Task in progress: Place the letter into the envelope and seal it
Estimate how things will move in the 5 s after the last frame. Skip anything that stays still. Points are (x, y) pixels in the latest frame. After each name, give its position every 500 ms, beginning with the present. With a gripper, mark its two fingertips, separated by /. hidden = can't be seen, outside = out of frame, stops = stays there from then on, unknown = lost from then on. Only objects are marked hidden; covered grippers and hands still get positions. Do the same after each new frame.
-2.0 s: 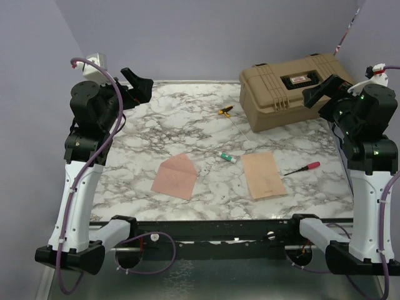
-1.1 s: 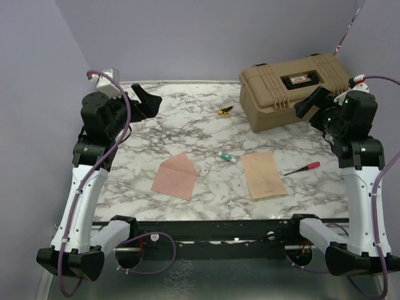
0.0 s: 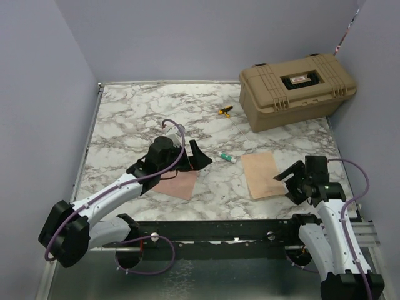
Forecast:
tan and cream paper letter: (263, 175) (263, 175) (262, 170) (276, 154) (265, 149) (246, 149) (238, 153) (238, 153) (232, 138) (229, 131) (228, 136)
robot's left gripper: (197, 161)/(212, 160) (197, 158)/(212, 156) (199, 151)/(214, 150) (199, 145)/(214, 144) (202, 125)/(219, 128) (209, 108)/(226, 119) (220, 129)/(227, 145) (221, 144)/(222, 145) (219, 134)/(219, 134) (218, 130)/(218, 130) (217, 130)/(217, 130)
robot's right gripper: (276, 178)/(286, 193) (274, 186)/(278, 200) (275, 186)/(275, 186) (290, 157)/(290, 157) (272, 136)/(272, 136) (264, 141)/(264, 141) (259, 149)/(259, 149) (257, 151)/(257, 151) (254, 156)/(255, 145) (254, 136)/(259, 126) (250, 115)/(256, 113)

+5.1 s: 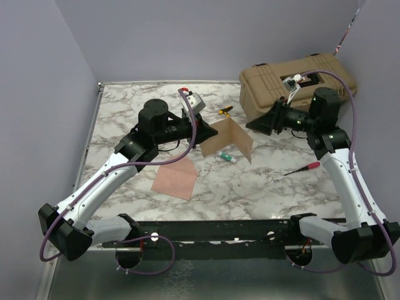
tan and cream paper letter: (227, 137) (224, 145) (222, 149) (223, 139) (225, 125) (224, 123) (223, 125) (222, 127) (221, 129) (222, 131) (225, 132)
robot's left gripper: (218, 131)/(218, 131) (223, 138)/(223, 138) (225, 139)/(225, 139) (206, 122)/(217, 139) (190, 134)/(205, 142) (184, 125)/(201, 133) (203, 128)/(212, 133) (210, 135)/(210, 135) (209, 134)/(209, 134) (210, 137)/(210, 137) (216, 122)/(216, 122)
robot's right gripper: (246, 125)/(251, 121) (234, 146)/(235, 137) (231, 146)/(231, 144) (234, 138)/(234, 138) (235, 122)/(235, 122) (235, 120)/(235, 120) (233, 124)/(233, 124) (233, 126)/(233, 126) (240, 121)/(245, 111) (237, 101)/(247, 106) (233, 131)/(237, 130)

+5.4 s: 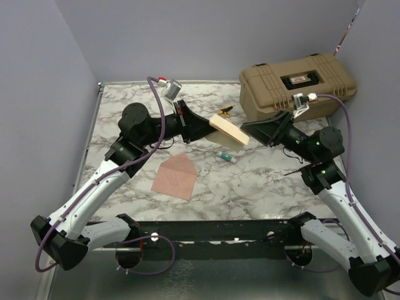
tan and cream paper letter: (227, 133) (229, 134) (226, 137) (224, 134) (221, 133) (220, 130) (221, 125) (219, 147) (221, 162) (224, 167) (225, 170)
robot's left gripper: (219, 125)/(219, 125) (220, 129)/(220, 129) (220, 126)/(220, 126) (219, 122)/(219, 122) (217, 119)/(217, 119) (214, 121)/(214, 121) (182, 132)/(195, 141) (198, 126)/(212, 143) (214, 148)/(216, 159) (214, 164)/(214, 164) (216, 153)/(215, 168)
robot's right gripper: (243, 124)/(243, 123) (242, 123)/(242, 124) (241, 134)/(238, 133) (240, 139)/(235, 136) (238, 137)/(236, 136) (237, 134)/(237, 134) (238, 123)/(238, 123) (233, 145)/(233, 145) (233, 158)/(233, 158) (241, 165)/(241, 165) (240, 165)/(240, 165)

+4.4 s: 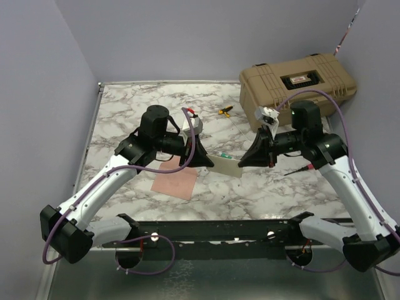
tan and cream paper letter: (224, 166) (225, 171) (223, 166) (225, 149) (227, 111) (226, 104) (226, 102) (223, 112) (222, 130) (222, 132) (217, 152)
pink envelope: (176, 177) (176, 177) (176, 177) (176, 177) (176, 177) (176, 177) (176, 177) (176, 177) (176, 177) (181, 176) (195, 171)
robot's left gripper: (214, 164)/(214, 164) (215, 154)/(214, 172) (221, 156)/(221, 159) (221, 152)/(221, 152) (219, 109)/(219, 109) (217, 101)/(217, 101) (217, 101)/(217, 101) (198, 134)/(211, 126) (159, 188)/(175, 174) (161, 186)/(176, 171) (172, 173)/(188, 163)
robot's right gripper: (238, 163)/(238, 163) (241, 165)/(241, 165) (237, 161)/(237, 161) (237, 161)/(236, 149) (236, 124)/(240, 120) (237, 103)/(233, 101) (231, 102)/(230, 102) (226, 110)/(226, 110) (225, 129)/(225, 129) (225, 131)/(225, 131) (219, 151)/(219, 151)

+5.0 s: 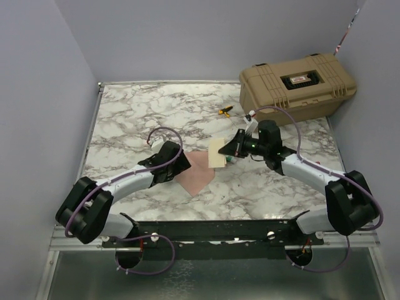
tan and cream paper letter: (217, 152) (211, 157) (207, 164) (204, 170) (204, 170) (205, 170) (203, 171) (199, 173) (194, 175) stops
pink envelope: (195, 171) (196, 172) (196, 172) (197, 176) (197, 176) (197, 176) (197, 176) (197, 177) (197, 177) (200, 177) (201, 177)
robot's right gripper: (219, 151)/(219, 151) (213, 154)/(213, 154) (208, 162)/(208, 162) (205, 168)/(205, 168) (207, 164)/(207, 164) (207, 166)/(207, 166) (206, 170)/(206, 170) (200, 170)/(200, 170) (194, 174)/(194, 174) (193, 171)/(200, 173) (197, 171)/(206, 172)

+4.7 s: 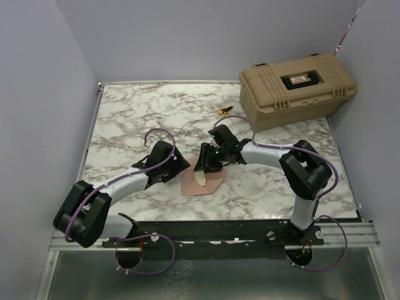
green and white glue stick: hidden hidden hidden hidden hidden hidden hidden hidden (224, 152) (215, 155) (215, 160)
robot's left gripper: (176, 174)/(189, 165) (177, 174)/(189, 167) (178, 175)/(189, 168) (179, 176)/(188, 170) (177, 177)/(187, 170) (166, 170)/(180, 162) (167, 164)/(183, 156) (169, 163)/(185, 155) (179, 156)/(195, 149) (200, 149)/(212, 145) (210, 158)/(215, 156)
robot's right gripper: (194, 170)/(202, 172) (198, 171)/(206, 172) (196, 176)/(202, 177) (190, 176)/(196, 177) (195, 171)/(202, 172) (221, 156)/(232, 152) (230, 160)/(238, 156) (232, 162)/(237, 160) (232, 157)/(232, 157) (217, 161)/(217, 161) (215, 163)/(215, 162)

